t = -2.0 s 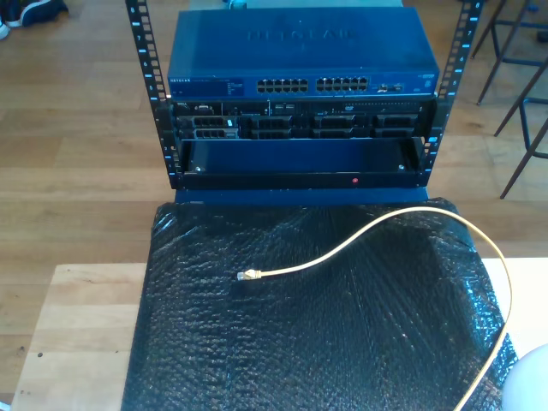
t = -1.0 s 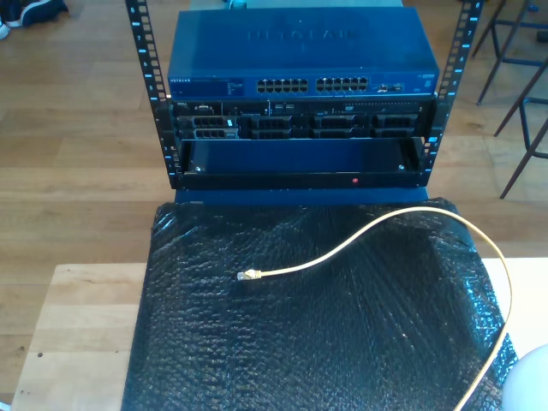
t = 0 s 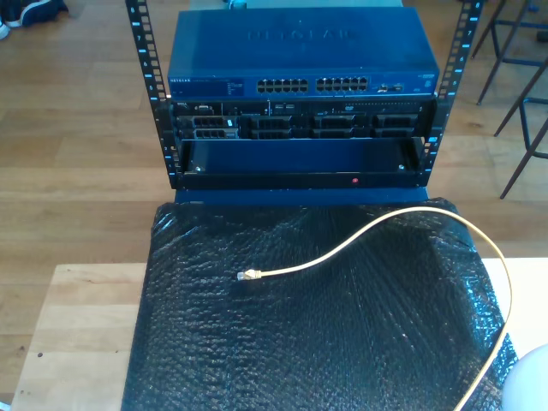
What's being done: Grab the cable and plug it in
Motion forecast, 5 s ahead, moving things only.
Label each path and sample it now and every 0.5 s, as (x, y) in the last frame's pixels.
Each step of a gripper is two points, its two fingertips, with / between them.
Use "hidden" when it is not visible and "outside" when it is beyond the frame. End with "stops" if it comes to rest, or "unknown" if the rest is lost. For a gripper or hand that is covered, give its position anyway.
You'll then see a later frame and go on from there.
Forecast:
robot's left gripper: outside outside outside outside outside outside outside (25, 372)/outside (67, 347)/(29, 409) (88, 329)/(52, 387) (102, 299)/(73, 355)
robot's right gripper: outside outside outside outside outside outside outside outside outside (526, 277)/(515, 226) (447, 249)/(440, 200)

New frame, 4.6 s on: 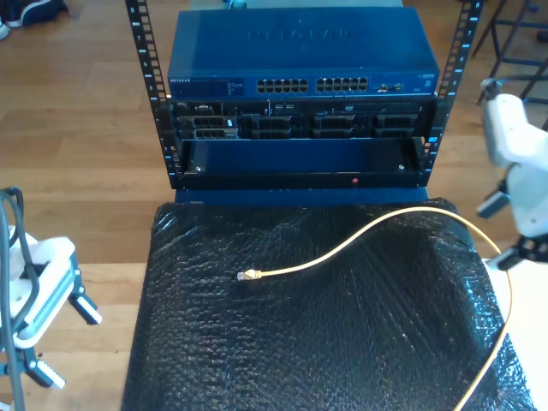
robot's left gripper: (88, 323)/(53, 381) (100, 298)/(73, 353) (110, 289)/(90, 341) (116, 281)/(98, 332) stops
robot's right gripper: (505, 267)/(495, 216) (432, 245)/(426, 197) (380, 234)/(374, 187) (355, 230)/(350, 183) (321, 251)/(312, 205) (294, 267)/(284, 223) (279, 278)/(269, 236) (282, 282)/(274, 240) (270, 289)/(265, 248) (274, 292)/(270, 252) (271, 292)/(268, 257)

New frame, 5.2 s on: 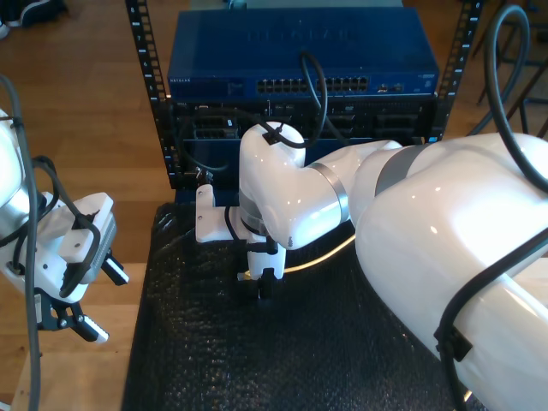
yellow ethernet cable: (437, 210) (437, 210) (437, 210) (437, 211) (437, 211) (438, 211) (454, 219) (472, 231) (481, 237) (476, 248) (476, 250)
robot's left gripper: (118, 283)/(100, 334) (118, 282)/(100, 333) (118, 282)/(100, 333) (118, 282)/(100, 333) (118, 282)/(100, 333) (118, 282)/(100, 333) (129, 266)/(113, 317) (169, 236)/(155, 288) (245, 200)/(234, 252) (279, 168)/(272, 221) (293, 157)/(288, 209)
robot's right gripper: (270, 290)/(268, 260) (270, 287)/(268, 265) (269, 284)/(268, 269) (268, 285)/(267, 274) (269, 284)/(269, 275) (267, 275)/(267, 269) (295, 246)/(295, 239) (330, 224)/(330, 216) (360, 210)/(361, 201) (351, 206)/(352, 197) (347, 201)/(349, 192)

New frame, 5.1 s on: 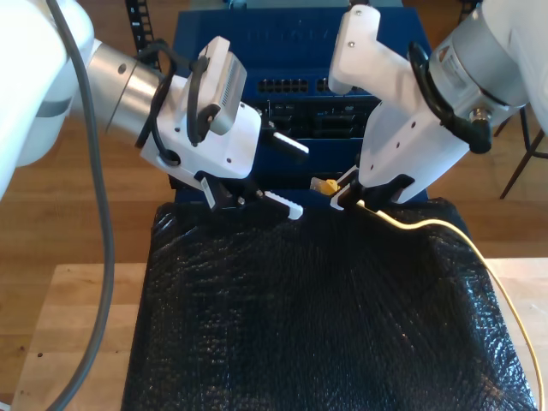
robot's left gripper: (296, 157)/(291, 209) (304, 166)/(295, 218) (310, 153)/(303, 206) (312, 149)/(304, 202) (312, 153)/(306, 197) (310, 158)/(306, 189) (302, 156)/(300, 180) (305, 157)/(303, 180) (306, 161)/(304, 178) (303, 168)/(302, 178) (306, 166)/(305, 175)
robot's right gripper: (346, 200)/(348, 192) (347, 196)/(349, 187) (340, 184)/(342, 176) (338, 181)/(340, 173) (340, 181)/(342, 173) (341, 183)/(344, 175) (341, 182)/(343, 174) (339, 183)/(341, 175) (338, 186)/(340, 178) stops

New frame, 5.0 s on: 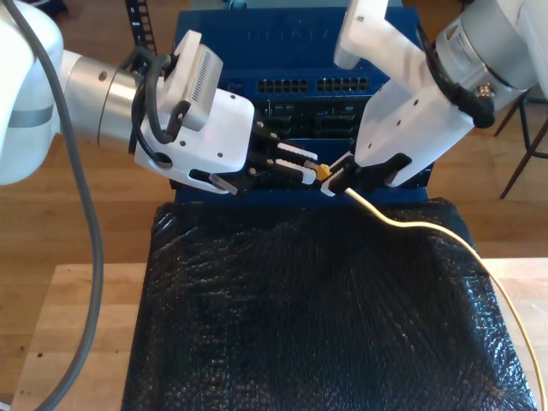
yellow ethernet cable: (471, 249) (471, 249) (470, 249) (469, 249) (465, 247) (457, 245) (450, 245) (447, 244) (440, 239) (431, 237) (423, 236)
robot's left gripper: (306, 166)/(305, 175) (306, 171)/(306, 178) (307, 174)/(306, 181) (300, 161)/(300, 167) (301, 158)/(301, 163) (295, 147)/(295, 151) (293, 148)/(292, 151) (296, 143)/(294, 146) (291, 132)/(289, 135) (284, 118)/(281, 120) (280, 121)/(275, 122)
robot's right gripper: (336, 187)/(338, 179) (336, 187)/(338, 179) (337, 192)/(342, 172) (344, 197)/(350, 148) (362, 178)/(358, 102) (381, 159)/(377, 69) (384, 164)/(373, 70) (371, 177)/(358, 82) (366, 152)/(360, 55) (344, 167)/(334, 66) (337, 160)/(329, 58)

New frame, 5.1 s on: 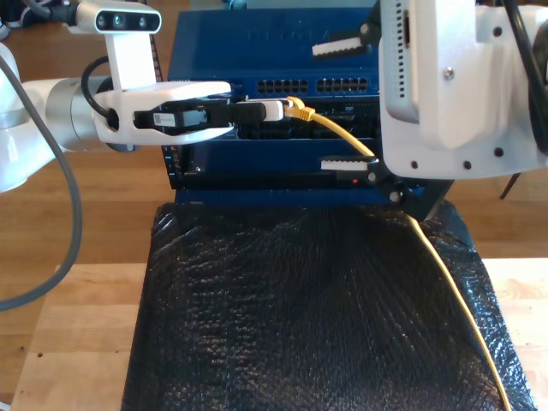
yellow ethernet cable: (422, 236) (423, 241) (419, 233) (415, 224) (421, 218) (425, 216) (428, 214) (436, 214) (426, 211) (415, 202) (427, 216)
robot's left gripper: (278, 116)/(273, 116) (276, 121)/(271, 121) (274, 125)/(268, 126) (269, 117)/(263, 117) (269, 119)/(263, 119) (269, 119)/(263, 119) (269, 119)/(263, 119) (269, 119)/(262, 119) (270, 109)/(235, 110) (243, 87)/(197, 89) (188, 89)/(161, 100)
robot's right gripper: (336, 161)/(328, 58) (329, 160)/(325, 59) (321, 141)/(319, 67) (313, 139)/(310, 81) (312, 127)/(311, 81) (308, 125)/(307, 86) (306, 121)/(305, 93) (303, 113)/(303, 101) (300, 114)/(300, 102) (294, 100)/(295, 88) (312, 103)/(313, 93)

